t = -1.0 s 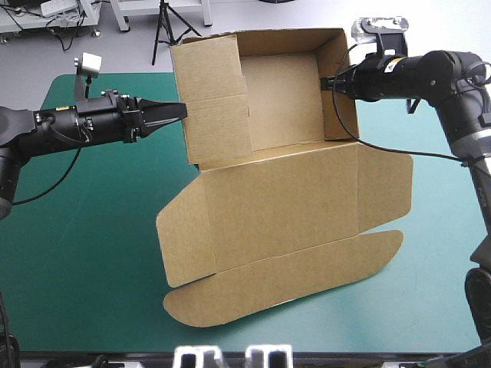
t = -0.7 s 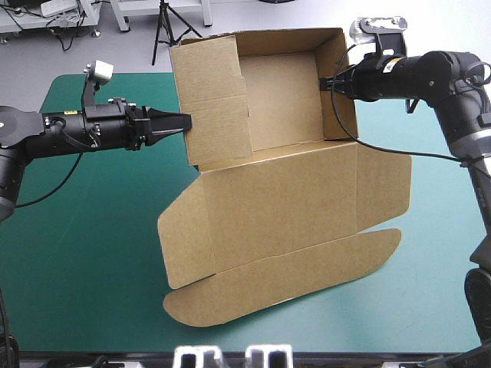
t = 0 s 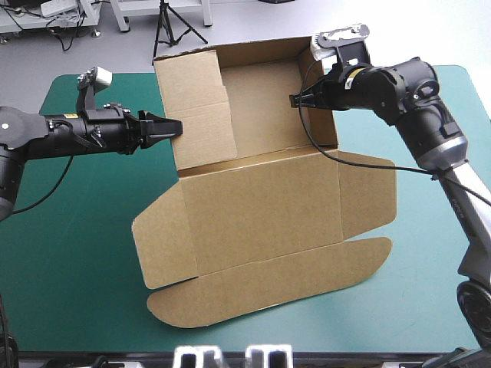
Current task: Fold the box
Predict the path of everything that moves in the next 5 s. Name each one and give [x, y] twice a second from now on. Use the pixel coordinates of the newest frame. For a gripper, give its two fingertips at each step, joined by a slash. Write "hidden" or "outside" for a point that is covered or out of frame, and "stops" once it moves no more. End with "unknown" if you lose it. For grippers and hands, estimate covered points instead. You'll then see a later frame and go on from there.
brown cardboard box: [259, 189] [234, 196] [223, 197] [248, 224] [252, 232] [252, 236] [252, 241] [252, 241] [254, 241] [283, 248] [371, 207]
left gripper: [181, 125]/[182, 131] [164, 124]/[165, 129] [159, 133]/[159, 138] [190, 154]/[189, 159] [202, 156]/[197, 164] [210, 155]/[202, 165] [217, 150]/[207, 163] [199, 111]/[188, 126] [92, 211]/[105, 254] [86, 273]/[98, 325] [83, 281]/[97, 332]
right gripper: [291, 100]/[301, 103] [270, 113]/[280, 116] [260, 121]/[273, 124] [279, 127]/[293, 130] [282, 137]/[301, 140] [284, 147]/[306, 151] [285, 156]/[312, 160] [293, 138]/[322, 144] [290, 145]/[319, 155] [295, 144]/[323, 157] [399, 110]/[428, 119]

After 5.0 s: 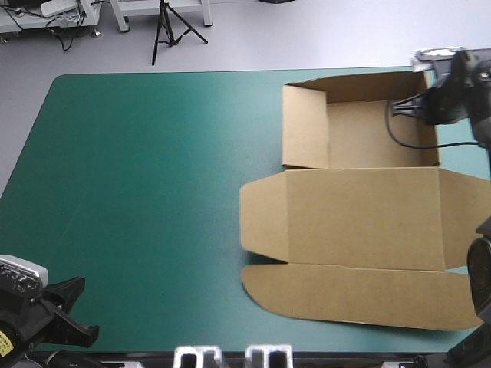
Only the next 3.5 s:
brown cardboard box: [367, 206] [409, 217] [415, 223] stops
left gripper: [84, 281]/[97, 333] [80, 275]/[95, 327] [77, 272]/[94, 324] [77, 273]/[94, 324] [93, 280]/[108, 329] [118, 287]/[128, 335] [121, 295]/[129, 345] [121, 301]/[129, 351]
right gripper: [392, 109]/[422, 117] [475, 127]/[489, 139] [464, 137]/[484, 166] [464, 118]/[482, 145] [399, 164]/[421, 171] [389, 280]/[412, 256] [384, 306]/[407, 277] [381, 320]/[404, 288]

